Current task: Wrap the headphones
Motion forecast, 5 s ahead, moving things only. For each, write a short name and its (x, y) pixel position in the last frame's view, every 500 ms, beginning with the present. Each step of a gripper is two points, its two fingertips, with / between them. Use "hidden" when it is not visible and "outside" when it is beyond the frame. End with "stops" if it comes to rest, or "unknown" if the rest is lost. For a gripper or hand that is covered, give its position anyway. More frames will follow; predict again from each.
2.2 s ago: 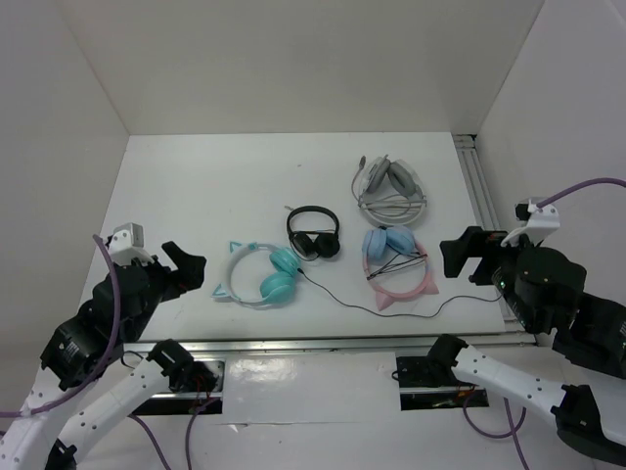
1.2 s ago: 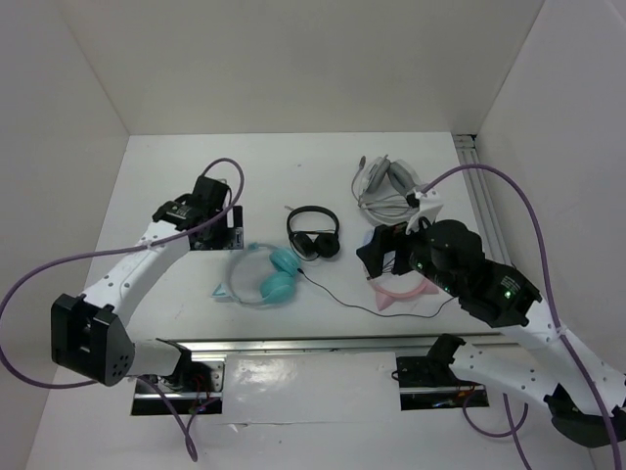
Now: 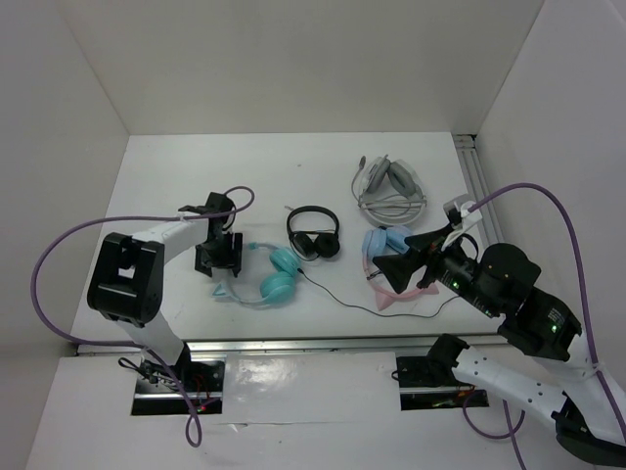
teal cat-ear headphones: (262, 275) (265, 274) (269, 273) (282, 260) (291, 232) (256, 177) (224, 165) (187, 148) (179, 142) (223, 187) (274, 239)
robot's left gripper: (211, 275)/(235, 274) (219, 275)/(228, 275) (233, 271)/(233, 271) (251, 257)/(251, 257) (240, 217)/(240, 217) (206, 166)/(206, 166) (170, 168)/(170, 168) (133, 162)/(133, 162) (125, 158)/(125, 158) (158, 168)/(158, 168) (239, 217)/(239, 217)
robot's right gripper: (374, 256)/(403, 238) (373, 256)/(402, 238) (372, 254)/(401, 236) (361, 250)/(390, 231) (354, 243)/(380, 213) (315, 233)/(341, 204) (323, 217)/(335, 204) (325, 214)/(329, 210) (334, 209)/(334, 209) (357, 182)/(357, 182) (353, 191)/(353, 191)

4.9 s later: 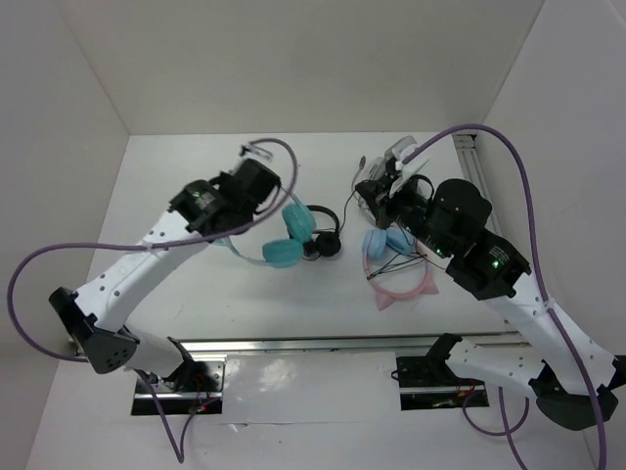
teal cat-ear headphones: (266, 230) (321, 291) (325, 297) (305, 284) (263, 234) (239, 167) (242, 148) (242, 156) (250, 183) (269, 247) (275, 296)
robot's left gripper: (225, 208)/(225, 208) (293, 251)/(293, 251) (298, 253)/(298, 253) (272, 236)/(272, 236) (228, 204)/(228, 204) (183, 167)/(183, 167) (177, 153)/(177, 153) (190, 171)/(190, 171) (196, 180)/(196, 180) (223, 232)/(223, 232) (245, 271)/(245, 271)
robot's right gripper: (357, 185)/(357, 185) (352, 206)/(352, 206) (359, 193)/(359, 193) (339, 209)/(339, 209) (302, 235)/(302, 235) (280, 280)/(280, 280) (258, 335)/(258, 335) (261, 341)/(261, 338) (267, 332)/(267, 332) (283, 284)/(283, 284) (306, 244)/(306, 244)

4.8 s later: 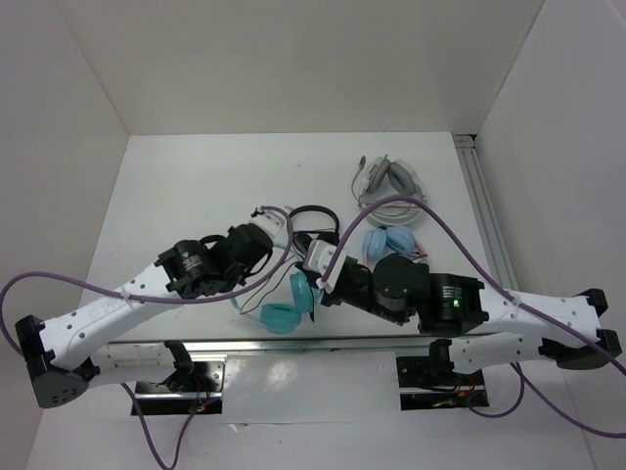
teal cat-ear headphones: (276, 292) (274, 301) (272, 302) (272, 269) (269, 235) (267, 216) (256, 204) (253, 202) (262, 207) (267, 223) (277, 257)
robot's left gripper: (238, 259)/(238, 259) (242, 272)/(242, 272) (238, 271)/(238, 271) (223, 238)/(223, 238) (221, 217)/(221, 217) (218, 201)/(218, 201) (199, 202)/(199, 202) (201, 204)/(201, 204) (211, 206)/(211, 206) (213, 220)/(213, 220) (243, 247)/(243, 247)
robot's right gripper: (296, 263)/(296, 263) (329, 220)/(329, 220) (333, 202)/(333, 202) (298, 241)/(298, 241) (281, 269)/(282, 268) (279, 279)/(279, 277) (274, 294)/(274, 294) (263, 317)/(263, 317) (258, 313)/(258, 313) (259, 310)/(259, 310) (275, 297)/(275, 297)

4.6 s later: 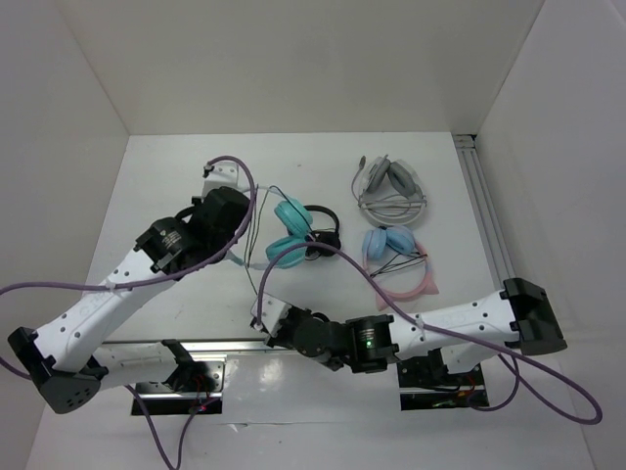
teal cat-ear headphones: (268, 227) (281, 268) (292, 299) (295, 302) (290, 300) (291, 293) (291, 287) (284, 282) (273, 278) (269, 248) (252, 230)
robot's left gripper: (219, 222)/(219, 222) (248, 255)/(248, 255) (256, 271)/(256, 271) (265, 260)/(265, 260) (257, 261)/(257, 261) (259, 258)/(259, 258) (257, 255)/(257, 255) (250, 252)/(250, 252) (239, 249)/(239, 249) (234, 229)/(234, 229) (224, 205)/(224, 205)
robot's right gripper: (264, 310)/(264, 310) (281, 300)/(281, 300) (297, 296)/(297, 296) (309, 262)/(309, 262) (312, 252)/(314, 248) (320, 241)/(321, 238) (319, 239)/(325, 230) (331, 222)/(347, 205) (354, 197)/(380, 183) (359, 184)/(396, 173) (349, 200)/(385, 185)

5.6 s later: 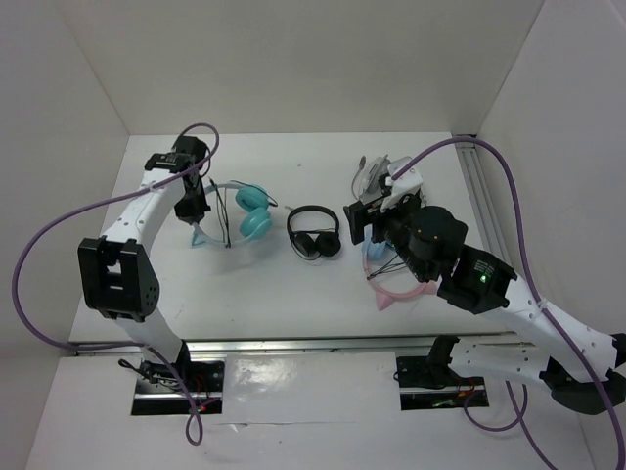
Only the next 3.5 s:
teal cat-ear headphones: (231, 212) (221, 215) (218, 219) (226, 223) (232, 227) stops
robot's left gripper: (195, 222)/(195, 222) (189, 238)/(189, 238) (201, 248)/(201, 248) (213, 252)/(213, 252) (218, 259)/(220, 255) (215, 260)/(228, 235) (203, 235)/(225, 210) (138, 274)/(168, 265)
robot's right gripper: (345, 206)/(381, 189) (341, 210)/(378, 192) (341, 215)/(379, 196) (339, 217)/(376, 198) (338, 218)/(376, 199) (340, 219)/(378, 200) (343, 221)/(381, 206) (384, 233)/(422, 221)

